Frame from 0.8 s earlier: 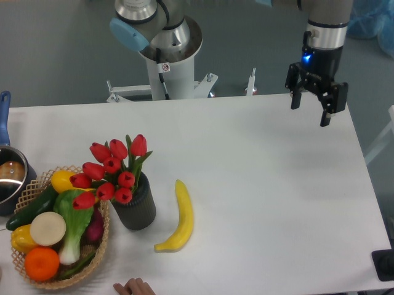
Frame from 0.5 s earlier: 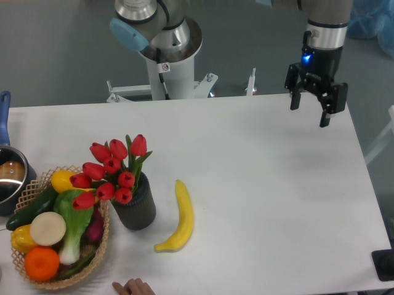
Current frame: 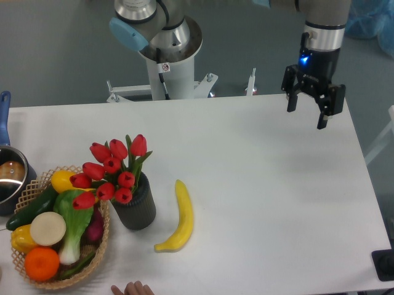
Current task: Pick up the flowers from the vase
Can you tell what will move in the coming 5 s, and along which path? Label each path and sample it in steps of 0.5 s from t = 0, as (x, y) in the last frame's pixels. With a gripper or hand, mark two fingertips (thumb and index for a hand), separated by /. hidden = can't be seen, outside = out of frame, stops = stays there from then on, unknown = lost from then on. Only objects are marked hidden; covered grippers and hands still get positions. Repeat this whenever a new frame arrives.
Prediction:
human hand: (113, 287)/(130, 284) (115, 293)/(129, 291) (116, 294)/(129, 292) (109, 294)/(121, 289) (101, 294)/(112, 290) (101, 294)/(112, 293) (101, 294)/(113, 294) (102, 294)/(113, 294) (105, 294)/(117, 289) stops
gripper: (320, 127)/(292, 112) (304, 136)/(270, 122) (277, 147)/(242, 131) (242, 171)/(208, 149) (202, 188)/(177, 162) (170, 194)/(150, 166) (158, 193)/(138, 164) (146, 194)/(128, 164) (135, 196)/(118, 165) (128, 199)/(112, 167) (121, 198)/(108, 171)

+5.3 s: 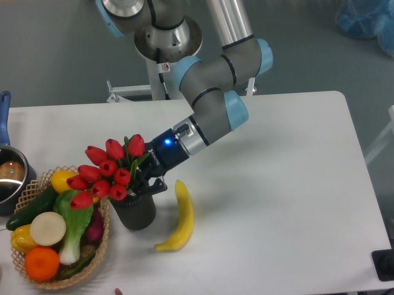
red tulip bouquet: (111, 174) (108, 175) (111, 171) (115, 166) (115, 160) (110, 148) (100, 132) (94, 119) (114, 108) (211, 111) (273, 112)
gripper: (117, 196)/(107, 175) (115, 194)/(107, 177) (118, 193)/(109, 176) (123, 190)/(113, 173) (123, 186)/(112, 168) (115, 175)/(104, 157) (105, 162)/(93, 142) (98, 148)/(85, 127) (108, 142)/(94, 121) (219, 143)/(197, 126) (276, 145)/(253, 131)

